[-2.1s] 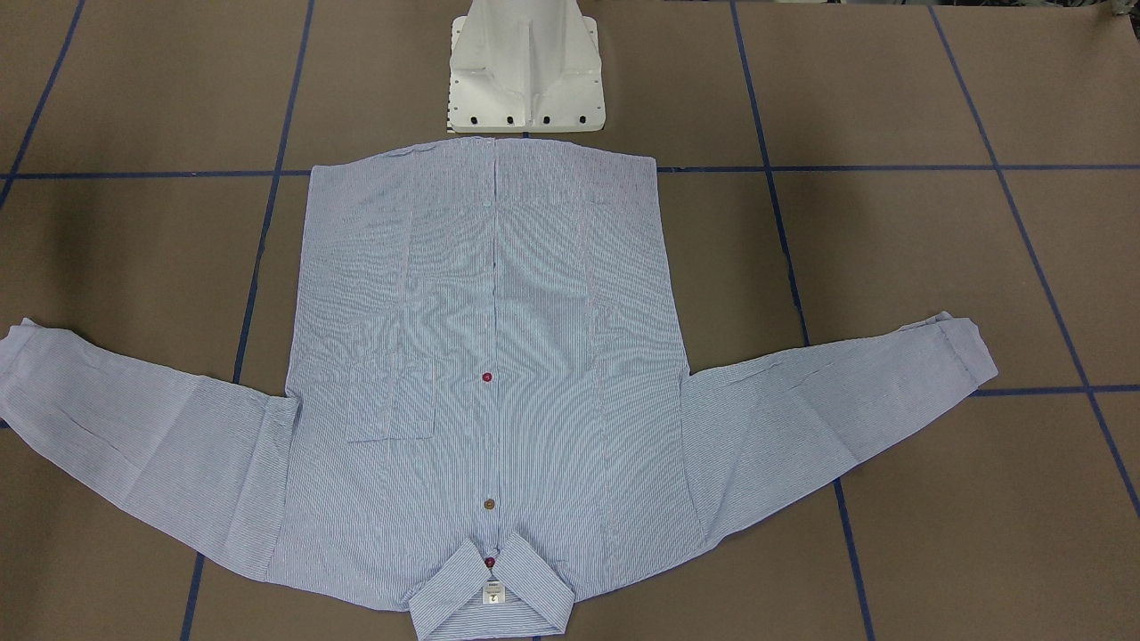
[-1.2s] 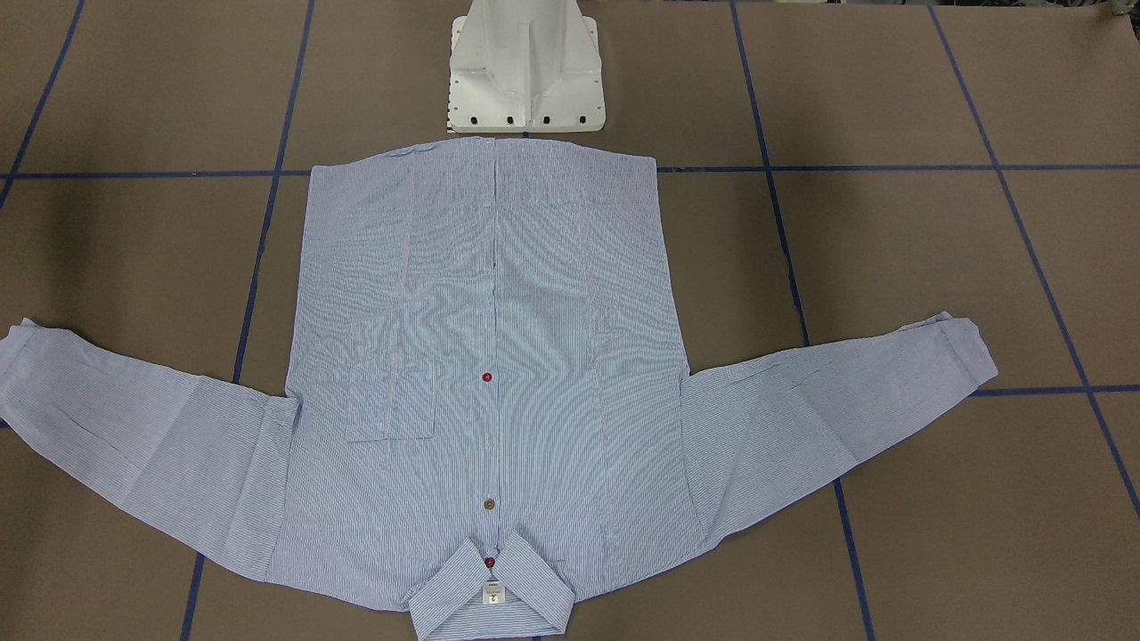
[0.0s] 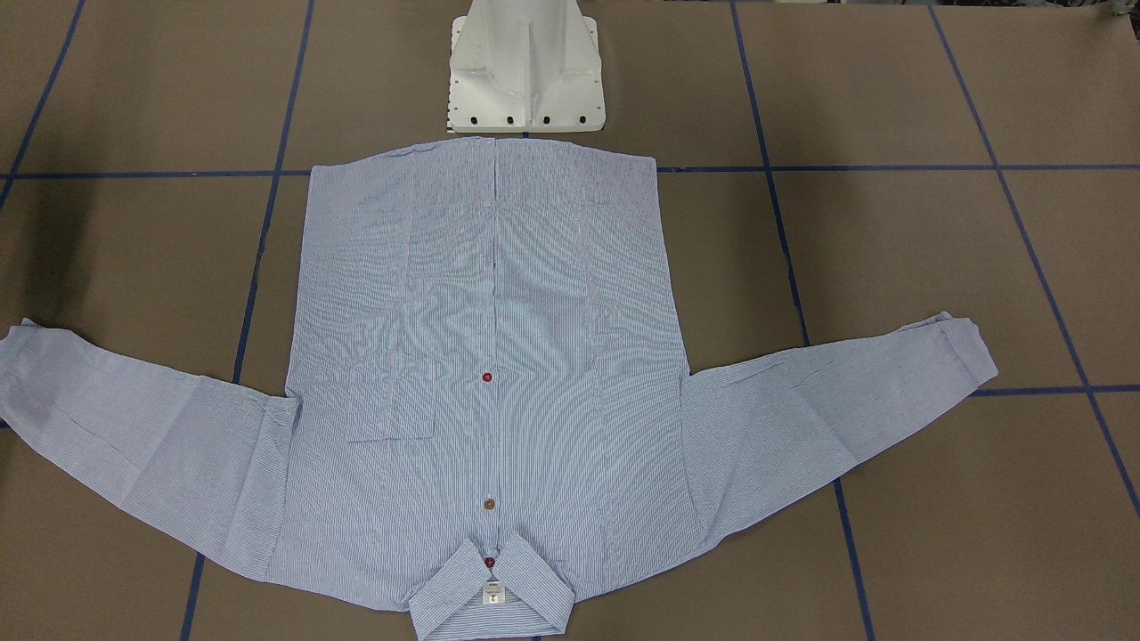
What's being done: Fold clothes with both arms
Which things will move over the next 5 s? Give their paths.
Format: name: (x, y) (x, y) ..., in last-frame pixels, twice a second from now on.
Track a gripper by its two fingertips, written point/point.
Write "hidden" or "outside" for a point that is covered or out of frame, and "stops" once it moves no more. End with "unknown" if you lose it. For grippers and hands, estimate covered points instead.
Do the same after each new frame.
blue striped shirt: (492, 392) (492, 392) (492, 392) (492, 392) (492, 392) (492, 392) (492, 392) (494, 392) (513, 390) (530, 388) (533, 387)
robot's right gripper: outside outside outside outside (1, 378)/outside outside outside outside (169, 406)/(168, 405) (304, 415)/(303, 414) (438, 422)/(436, 422)

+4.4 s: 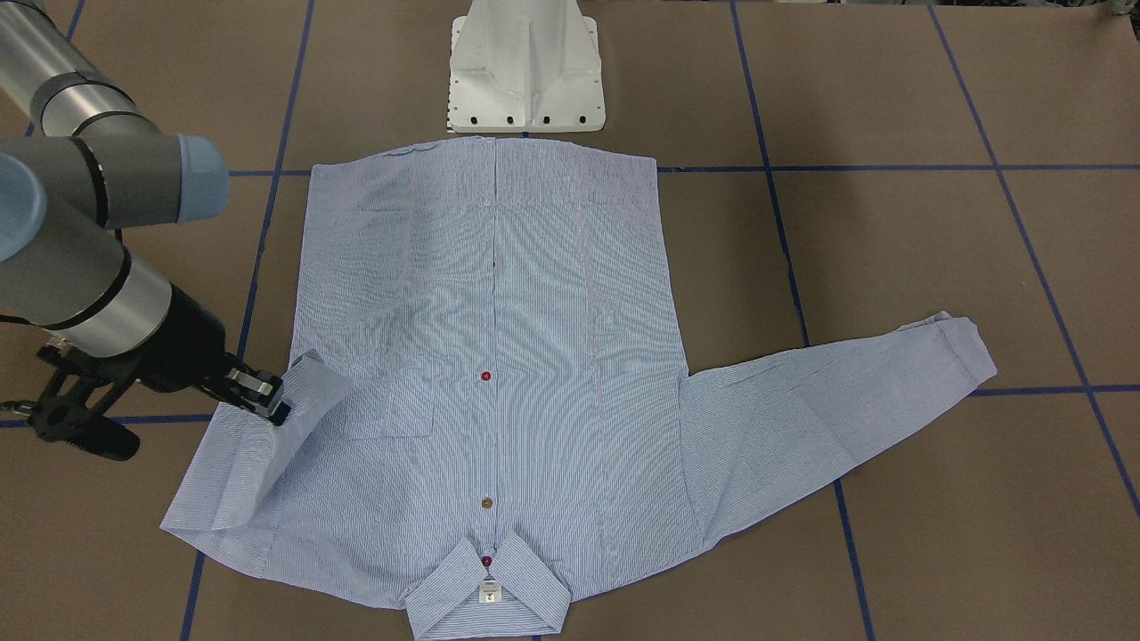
robot's left gripper: outside outside outside outside outside outside outside outside/(1128, 271) (1049, 367)/(992, 349) (1020, 371)/(974, 359) (1008, 368)/(971, 359)
robot's right gripper: (282, 417)/(281, 416) (420, 421)/(418, 421) (503, 410)/(501, 409) (550, 401)/(548, 401) (578, 397)/(576, 397) (611, 427)/(588, 422) (649, 433)/(581, 416) (600, 414)/(531, 398) (527, 403)/(464, 388) stops

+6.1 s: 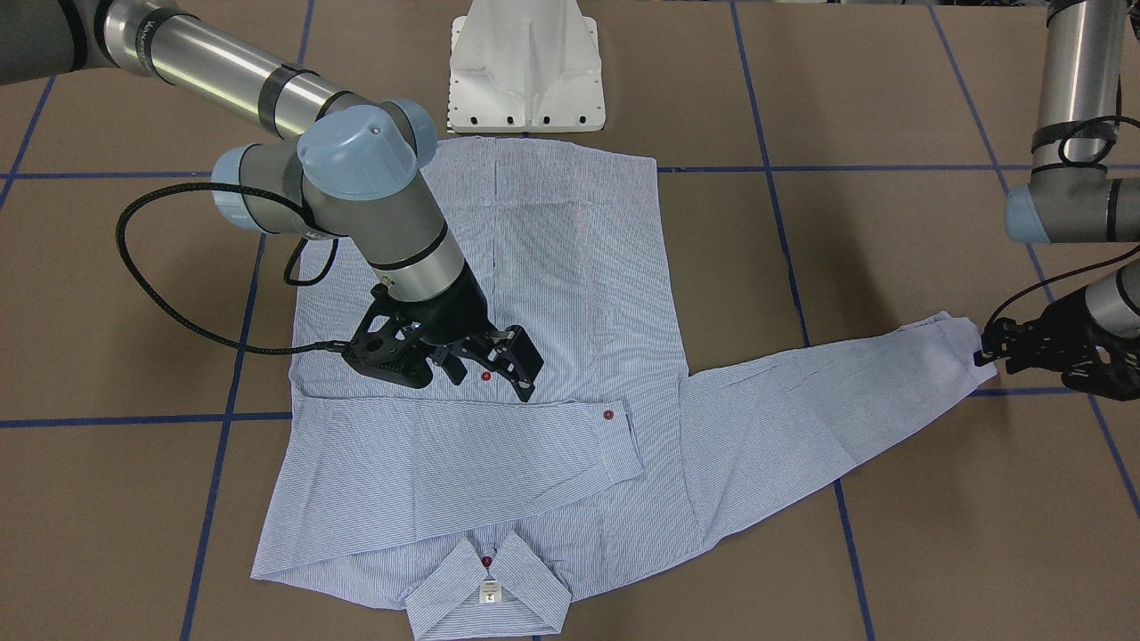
blue striped shirt: (541, 386) (541, 386) (541, 386) (541, 386) (541, 386) (541, 386) (541, 386) (541, 386) (521, 385) (499, 382) (497, 381)
robot's left gripper: (1005, 368)/(975, 361) (1005, 369)/(974, 362) (1003, 369)/(972, 361) (999, 368)/(971, 362) (986, 365)/(984, 365) (981, 368)/(981, 368) (959, 358)/(958, 358) (860, 346)/(860, 346) (678, 320)/(678, 320) (549, 361)/(548, 361) (481, 405)/(480, 405)
robot's right gripper: (527, 396)/(464, 381) (525, 396)/(463, 381) (522, 396)/(460, 381) (523, 395)/(461, 381) (521, 394)/(461, 382) (524, 390)/(463, 378) (455, 377)/(397, 365) (351, 387)/(294, 375) (275, 401)/(217, 391) (164, 401)/(105, 394) (126, 401)/(67, 395)

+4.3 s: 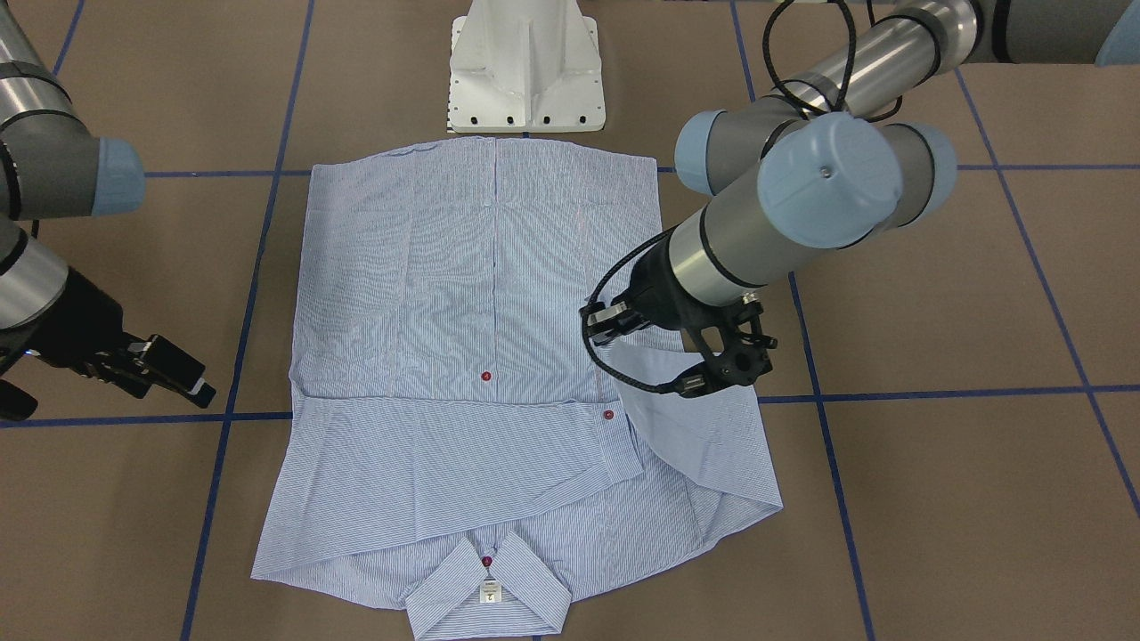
robot's left gripper: (601, 336)/(601, 336) (510, 385)/(509, 385) (447, 409)/(446, 409) (403, 392)/(402, 393) (383, 392)/(382, 392) (383, 395)/(383, 396) (378, 386)/(360, 392) (390, 362)/(337, 375) (521, 310)/(479, 311) (648, 255)/(612, 243) (687, 230)/(650, 211)
robot's right gripper: (212, 401)/(153, 393) (132, 401)/(72, 395) (125, 401)/(66, 394) (108, 400)/(49, 393) (80, 399)/(23, 392) (76, 401)/(20, 393) (77, 399)/(20, 391) (162, 370)/(111, 358) (328, 286)/(287, 267) (376, 198)/(341, 178) (347, 183)/(318, 162)

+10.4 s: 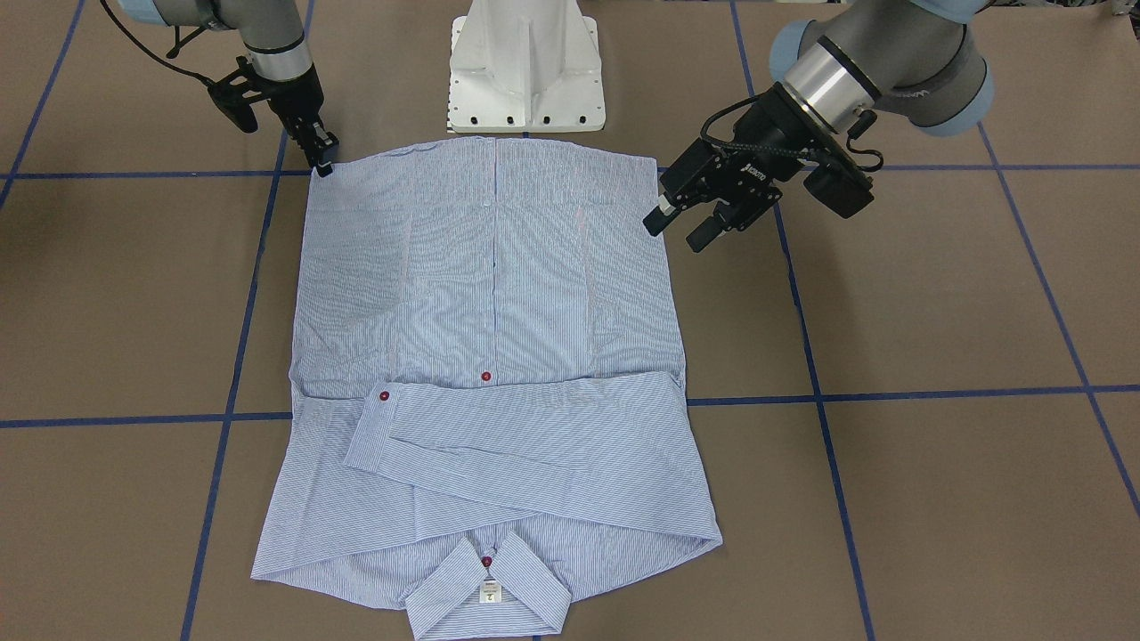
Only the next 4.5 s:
robot's left gripper: (689, 247)/(650, 231) (686, 244)/(646, 226) (686, 218)/(643, 197) (695, 158)/(652, 146) (676, 137)/(635, 137) (659, 153)/(630, 159) (668, 159)/(640, 167) stops
robot's right gripper: (326, 175)/(320, 169) (326, 166)/(326, 166) (332, 158)/(332, 158) stops

